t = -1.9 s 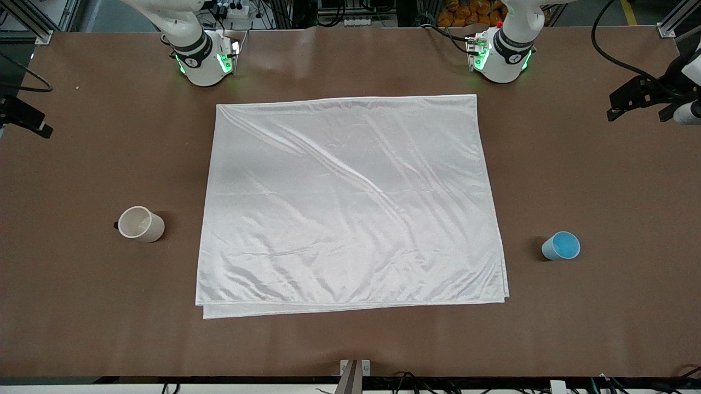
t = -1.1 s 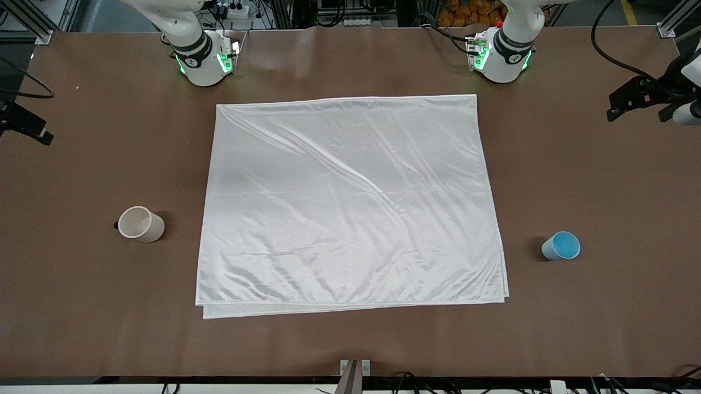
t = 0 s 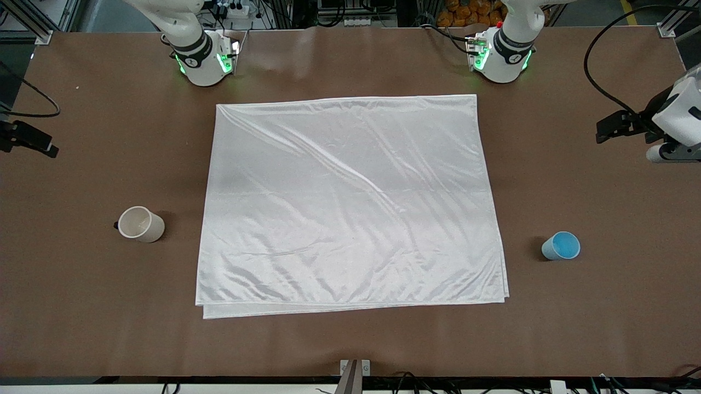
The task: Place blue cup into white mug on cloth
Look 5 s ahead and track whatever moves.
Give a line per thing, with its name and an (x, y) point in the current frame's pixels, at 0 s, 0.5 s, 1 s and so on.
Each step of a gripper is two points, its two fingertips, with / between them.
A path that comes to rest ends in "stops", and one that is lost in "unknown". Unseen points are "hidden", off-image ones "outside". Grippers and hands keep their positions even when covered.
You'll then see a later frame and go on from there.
robot's left gripper: (598, 141)/(643, 140) (599, 147)/(643, 145) (590, 171)/(632, 169) (583, 198)/(622, 195) (578, 218)/(615, 216) (575, 236)/(609, 233) (570, 246)/(603, 243) (565, 249)/(596, 246) (564, 247)/(596, 245) (569, 247)/(593, 246) (581, 248)/(582, 248)
robot's right gripper: (13, 148)/(55, 153) (21, 166)/(63, 162) (35, 180)/(73, 168) (49, 194)/(83, 175) (60, 204)/(89, 180) (68, 214)/(92, 188) (83, 223)/(102, 195) (90, 234)/(105, 205) (97, 239)/(109, 210) (104, 242)/(113, 213) (110, 244)/(118, 215)

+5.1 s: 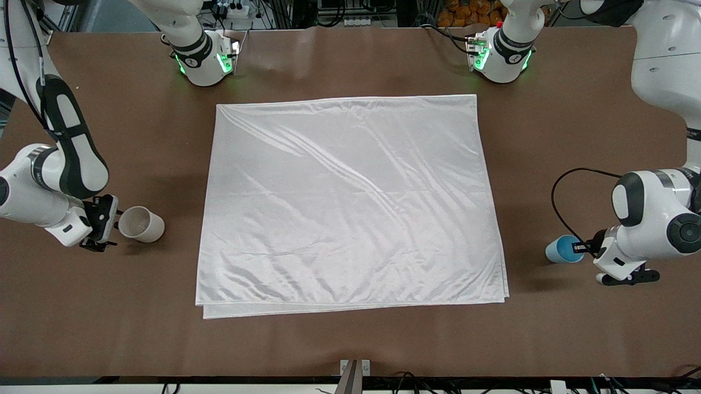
white mug: (140, 224) (140, 224) (140, 224) (140, 224) (138, 224) (140, 222) (147, 221) (153, 220) (181, 221) (225, 217) (272, 207)
blue cup: (565, 250) (570, 253) (573, 255) (566, 256) (553, 254) (544, 253) (535, 251) (526, 248) (522, 247) (519, 247) (513, 245)
robot's left gripper: (580, 249)/(582, 249) (583, 251)/(585, 251) (590, 255)/(591, 255) (581, 254)/(583, 253) (568, 252)/(570, 251) (557, 251)/(559, 251) (544, 248)/(546, 248) (539, 245)/(541, 244) (535, 243)/(536, 243) (534, 243)/(536, 243) (526, 242)/(528, 241)
robot's right gripper: (112, 243)/(120, 215) (117, 240)/(124, 213) (120, 236)/(125, 216) (122, 229)/(124, 223) (119, 230)/(121, 224) (121, 228)/(122, 222) (122, 228)/(123, 222) (131, 227)/(132, 220) (158, 229)/(159, 223) (204, 227)/(204, 221) (250, 217)/(250, 211)

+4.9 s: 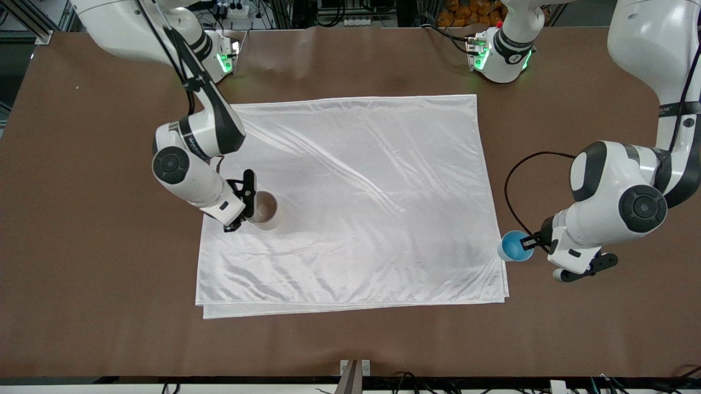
white mug: (264, 209) (303, 197) (325, 189) (335, 189) stops
blue cup: (516, 246) (504, 241) (489, 235) (474, 228) (462, 223) (436, 212) (411, 199) (384, 184) (369, 177) (353, 177) (340, 180)
robot's left gripper: (529, 242)/(530, 242) (516, 236)/(517, 236) (500, 230)/(502, 229) (485, 222)/(486, 221) (474, 217)/(475, 216) (447, 206)/(448, 205) (422, 193)/(424, 192) (396, 177)/(397, 176) (380, 168)/(381, 167) (362, 166)/(363, 166) (351, 171)/(352, 170)
robot's right gripper: (242, 220)/(242, 214) (280, 207)/(280, 201) (303, 196)/(303, 191) (319, 194)/(319, 188) (318, 197)/(318, 191) (317, 205)/(318, 186) (292, 212)/(296, 185) (236, 216)/(248, 184) (170, 207)/(193, 172) (93, 193)/(128, 161) (25, 185)/(70, 158)

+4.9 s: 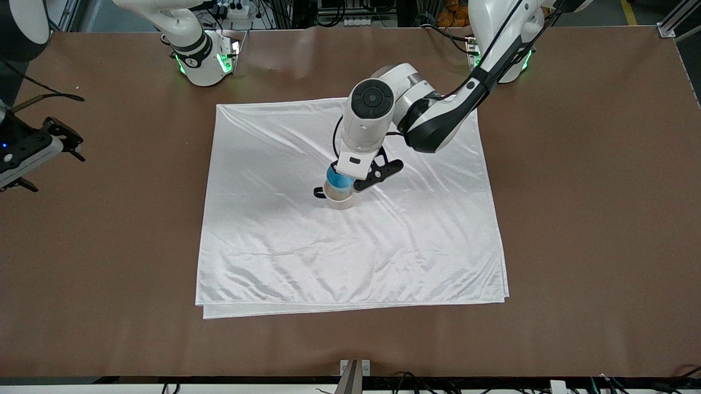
robot's left gripper: (352, 169)/(353, 169) (348, 177)/(349, 177) (346, 175)/(347, 175) (348, 177)/(349, 176) (352, 182)/(353, 182) (350, 183)/(353, 182) (338, 185)/(359, 175) (352, 205)/(380, 190) (411, 226)/(442, 212) (468, 242)/(501, 229) (510, 243)/(545, 234)
robot's right gripper: (36, 187)/(80, 159) (9, 168)/(59, 152) (23, 157)/(70, 151) (29, 150)/(71, 154) (21, 148)/(63, 153) (12, 148)/(54, 154) (13, 149)/(56, 155) (10, 150)/(53, 157) stops

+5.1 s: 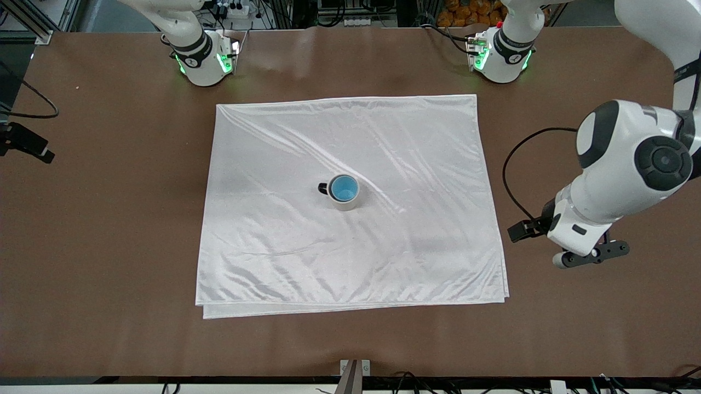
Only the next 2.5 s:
robot's left gripper: (514, 238)/(550, 230) (560, 192)/(600, 186) (593, 151)/(637, 149) (596, 120)/(643, 119) (596, 116)/(643, 117) (593, 115)/(638, 116)

